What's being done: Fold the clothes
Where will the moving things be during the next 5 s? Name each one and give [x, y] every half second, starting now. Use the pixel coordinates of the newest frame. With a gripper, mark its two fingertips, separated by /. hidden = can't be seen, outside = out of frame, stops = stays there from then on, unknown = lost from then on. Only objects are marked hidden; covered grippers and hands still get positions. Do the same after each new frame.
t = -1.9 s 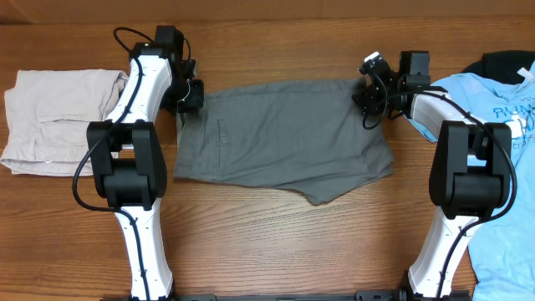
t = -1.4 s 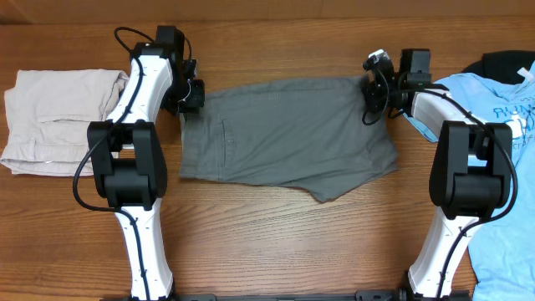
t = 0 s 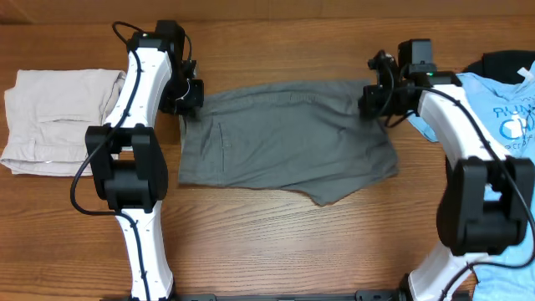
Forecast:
grey shorts: [291, 139] [290, 140] [289, 140] [288, 140] [288, 115] [283, 97] [282, 95] [281, 96] [280, 100] [281, 116] [282, 128]
robot's left gripper: [194, 115]/[194, 115] [213, 137]/[213, 137] [223, 171]/[224, 171] [224, 174]/[224, 174] [222, 140]/[222, 140] [212, 116]/[212, 116] [210, 111]/[210, 111] [194, 108]/[195, 108] [178, 145]/[183, 145] [179, 182]/[183, 182] [168, 191]/[189, 189]
robot's right gripper: [362, 107]/[362, 107] [364, 152]/[364, 152] [356, 176]/[357, 176] [352, 174]/[352, 174] [350, 151]/[350, 151] [351, 123]/[351, 123] [348, 107]/[348, 107] [360, 103]/[360, 103] [371, 154]/[371, 154] [380, 183]/[380, 183] [371, 187]/[394, 195]

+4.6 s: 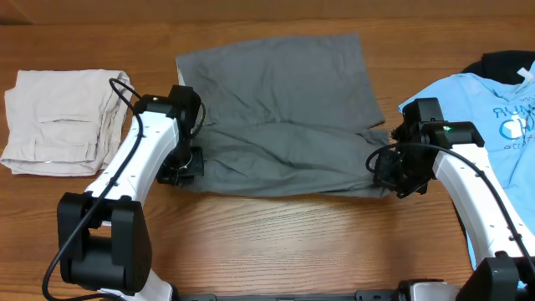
grey shorts: [282, 119] [282, 129] [282, 132] [283, 133] [284, 135] [285, 135] stops
robot's left gripper: [179, 185]/[183, 184] [169, 183]/[191, 181] [207, 174]/[214, 173] [203, 202]/[215, 201] [201, 212]/[212, 211] [207, 166]/[215, 165] [217, 153]/[218, 153] [215, 165]/[215, 165] [212, 169]/[212, 169] [201, 142]/[201, 141] [185, 180]/[205, 176]
robot's right gripper: [381, 183]/[381, 184] [370, 182]/[394, 189] [366, 188]/[370, 190] [361, 212]/[366, 215] [363, 229]/[366, 231] [367, 176]/[367, 176] [368, 141]/[368, 141] [376, 132]/[376, 132] [382, 125]/[384, 126] [387, 118]/[405, 126] [382, 174]/[400, 186]

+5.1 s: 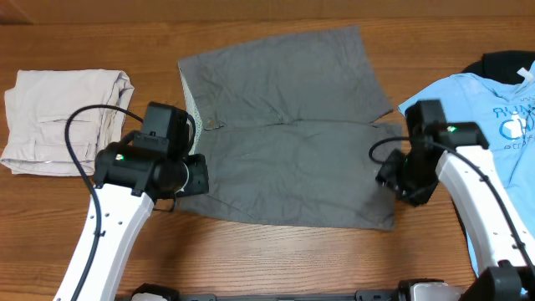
robot's left gripper: [188, 185]/[205, 181] [195, 200]/[210, 197] [196, 202]/[211, 199] [196, 199]/[212, 196] [194, 200]/[213, 196] [190, 206]/[209, 198] [179, 215]/[196, 201] [178, 215]/[197, 200] [185, 212]/[191, 207] [179, 220]/[196, 206] [188, 219]/[188, 219]
robot's right gripper: [380, 188]/[398, 200] [370, 214]/[385, 227] [373, 220]/[389, 237] [372, 220]/[385, 235] [376, 225]/[377, 226] stops

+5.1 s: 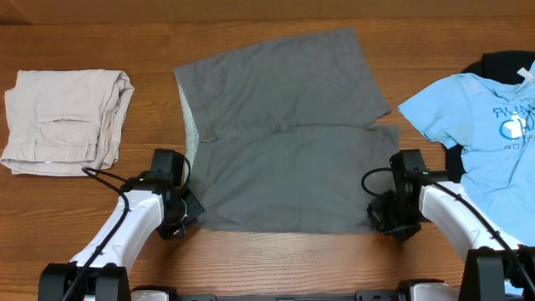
grey shorts: [288, 136] [283, 145] [277, 130] [273, 117] [278, 113] [280, 113] [279, 111] [278, 108] [278, 106] stops
robot's left gripper: [188, 222]/[189, 222] [187, 233]/[187, 233] [182, 236]/[182, 235] [177, 174]/[177, 174] [175, 130]/[175, 130] [175, 124]/[176, 124] [173, 120]/[174, 120] [174, 110]/[174, 110] [168, 101]/[175, 97] [170, 80]/[191, 75] [199, 101]/[200, 101]
robot's right gripper: [377, 229]/[378, 229] [384, 226]/[384, 226] [396, 203]/[396, 203] [399, 117]/[400, 117] [388, 81]/[389, 82] [369, 65]/[370, 66] [348, 56]/[348, 56] [345, 57]/[345, 57] [347, 52]/[348, 52] [336, 49]/[365, 59] [359, 83]/[359, 83]

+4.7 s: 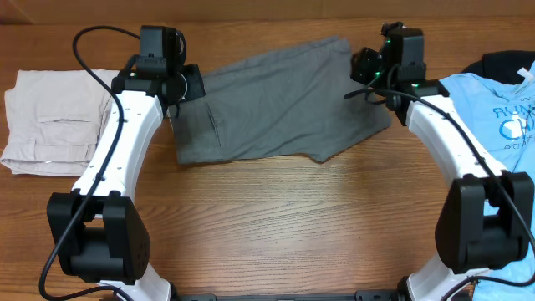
grey shorts: [282, 105] [282, 105] [284, 110] [292, 130] stops
robot's left gripper: [190, 86]/[191, 85] [212, 118]/[213, 118] [219, 132]/[220, 132] [221, 137]/[221, 137] [207, 110]/[207, 110] [124, 114]/[159, 87] stops
robot's right gripper: [355, 61]/[363, 64] [357, 96]/[357, 96] [363, 131]/[363, 131] [369, 171]/[370, 171] [370, 140]/[371, 140] [315, 99]/[347, 94] [296, 102]/[321, 79] [283, 71]/[297, 50] [279, 91]/[289, 71] [279, 100]/[288, 81] [283, 93]/[284, 91]

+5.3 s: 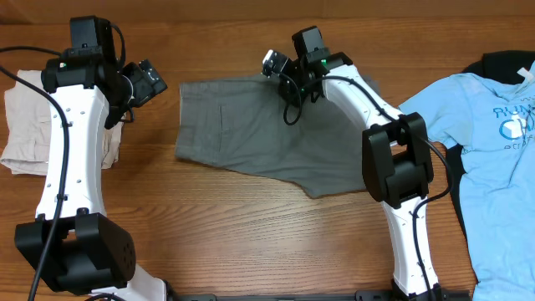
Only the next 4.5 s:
robot's right gripper: [282, 89]/[282, 89] [277, 74]/[278, 74] [267, 78]/[282, 59] [302, 72]/[312, 69] [322, 84]/[332, 82] [327, 77]/[341, 75] [313, 66]/[331, 65] [253, 78]/[268, 76] [230, 106]/[252, 101] [279, 106]/[314, 108]

